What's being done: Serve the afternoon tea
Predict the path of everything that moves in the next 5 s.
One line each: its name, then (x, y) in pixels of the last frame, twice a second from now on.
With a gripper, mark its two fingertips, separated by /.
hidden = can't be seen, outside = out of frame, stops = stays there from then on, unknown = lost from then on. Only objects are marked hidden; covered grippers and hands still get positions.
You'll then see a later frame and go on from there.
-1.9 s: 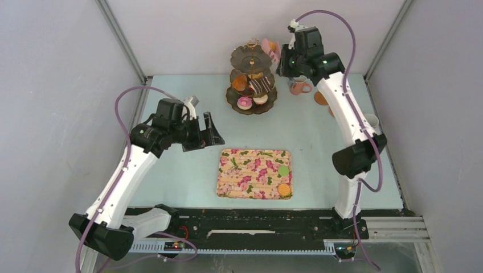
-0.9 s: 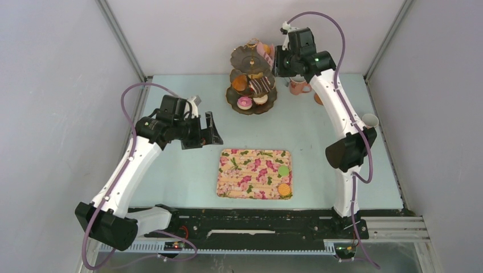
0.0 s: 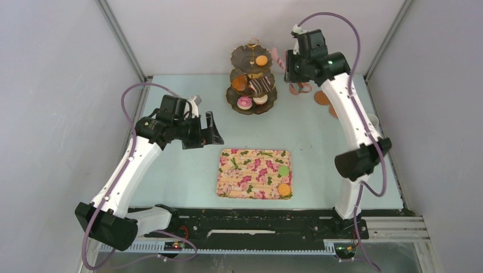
pink-tipped tongs: (288, 69) (288, 127) (287, 179) (288, 183) (287, 186) (288, 189) (289, 191) (289, 192) (290, 187) (282, 156) (270, 117)
orange macaron: (284, 189) (284, 189) (284, 189) (284, 191) (284, 192) (283, 189) hidden hidden (279, 178) (270, 147) (258, 104)
robot's left gripper: (204, 146)/(222, 142) (206, 149)/(224, 144) (204, 156)/(220, 151) (203, 158)/(220, 152) (204, 158)/(220, 153) (204, 160)/(220, 154) (204, 160)/(221, 154) (204, 160)/(221, 154) (204, 160)/(221, 153) (205, 158)/(222, 152) (206, 156)/(223, 149)
robot's right gripper: (286, 78)/(293, 78) (307, 136)/(314, 135) (290, 186)/(297, 182) (291, 191)/(299, 186) (291, 193)/(298, 188) (293, 197)/(301, 193) (293, 200)/(300, 195) (294, 201)/(300, 198) (294, 196)/(298, 193) (279, 162)/(284, 161) (257, 86)/(261, 86)

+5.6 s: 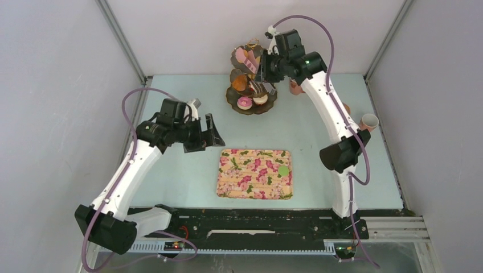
pink-tipped tongs: (257, 72) (256, 71) (256, 71) (257, 71) (261, 74) (276, 129) (286, 165) (293, 167) stops
robot's left gripper: (205, 149)/(224, 144) (203, 147)/(222, 143) (203, 147)/(222, 144) (203, 146)/(222, 142) (204, 145)/(222, 141) (201, 145)/(220, 140) (202, 158)/(218, 151) (203, 157)/(219, 150) (205, 156)/(222, 148) (207, 152)/(223, 144) (208, 152)/(224, 144)
robot's right gripper: (256, 80)/(260, 80) (253, 80)/(256, 79) (252, 79)/(258, 79) (252, 79)/(259, 78) (259, 75)/(266, 74) (269, 148)/(275, 144) (291, 178)/(298, 174) (294, 176)/(301, 173) (293, 176)/(301, 173) (292, 175)/(299, 172) (294, 180)/(301, 177)

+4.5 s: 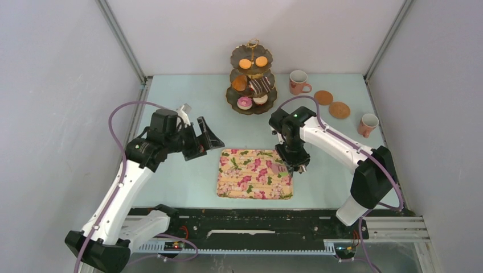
pink-tipped tongs: (291, 167) (290, 170) (290, 170) (288, 164) (287, 158) (285, 141) (275, 105) (268, 81) (266, 82) (266, 77) (273, 85)
green macaron: (283, 167) (281, 165) (279, 162) (276, 153) (272, 144) (270, 124) (263, 87) (257, 64) (255, 67) (252, 70) (252, 71)
robot's left gripper: (207, 152)/(223, 144) (208, 152)/(224, 144) (208, 151)/(225, 143) (208, 151)/(224, 143) (208, 151)/(224, 143) (209, 153)/(226, 145) (208, 144)/(225, 139) (204, 142)/(223, 138) stops
robot's right gripper: (292, 175)/(299, 172) (294, 180)/(301, 177) (291, 184)/(297, 181) (290, 184)/(296, 182) (291, 179)/(295, 177) (284, 144)/(288, 143) (271, 90)/(275, 90) (267, 91)/(272, 90) (266, 91)/(271, 91) (265, 88)/(272, 87) (275, 91)/(282, 90)

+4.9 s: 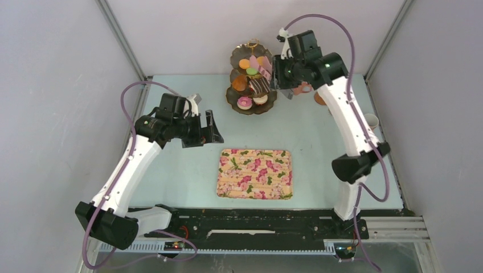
pink-tipped tongs: (272, 78) (277, 142) (279, 179) (279, 187) (279, 188) (279, 188) (279, 188) (279, 188) (279, 188) (280, 187) (284, 185)
robot's left gripper: (203, 144)/(222, 141) (202, 145)/(220, 141) (200, 152)/(218, 146) (199, 152)/(216, 147) (197, 153)/(215, 148) (202, 140)/(221, 135) (201, 128)/(221, 127) (195, 123)/(215, 121) (198, 124)/(217, 122) (196, 127)/(216, 125) (196, 128)/(215, 126)
robot's right gripper: (271, 86)/(278, 85) (283, 163)/(289, 159) (279, 185)/(286, 180) (279, 194)/(288, 189) (276, 162)/(293, 157) (310, 125)/(325, 132) (300, 109)/(311, 114) (306, 104)/(315, 109) (275, 153)/(289, 150) (282, 174)/(291, 170) (282, 174)/(283, 174)

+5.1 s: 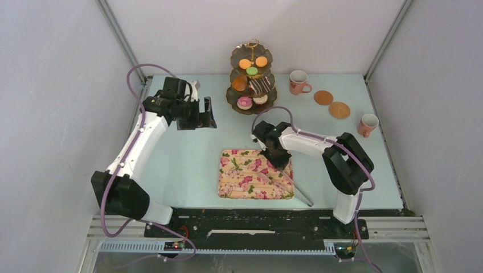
round brown coaster: (323, 97) (323, 97) (323, 97) (323, 97) (323, 97) (323, 98) (322, 98) (313, 103) (292, 113) stops
robot's left gripper: (196, 128)/(215, 126) (192, 129)/(212, 128) (190, 131)/(211, 130) (190, 135)/(210, 134) stops
robot's right gripper: (281, 170)/(282, 170) (272, 165)/(274, 163) (281, 131)/(292, 126) (321, 97)/(328, 100) (325, 90)/(327, 91) (322, 96)/(324, 98) (319, 99)/(320, 100) (309, 104)/(312, 106) (283, 113)/(288, 116) (284, 114)/(289, 117) (285, 89)/(299, 90)

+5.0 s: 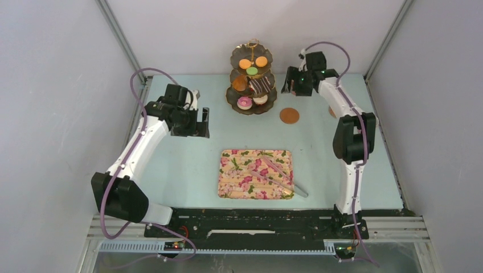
pink mug: (299, 82) (299, 82) (299, 82) (299, 82) (299, 82) (299, 80) hidden hidden hidden (291, 107) (291, 107)
robot's right gripper: (283, 92)/(297, 94) (305, 76)/(319, 71) (306, 87)/(315, 83) (305, 91)/(312, 87) (303, 90)/(306, 88) (302, 88)/(304, 88) (296, 99)/(299, 99) (292, 111)/(294, 111) (291, 116)/(293, 116) (287, 114)/(300, 115) (322, 74)/(336, 79)

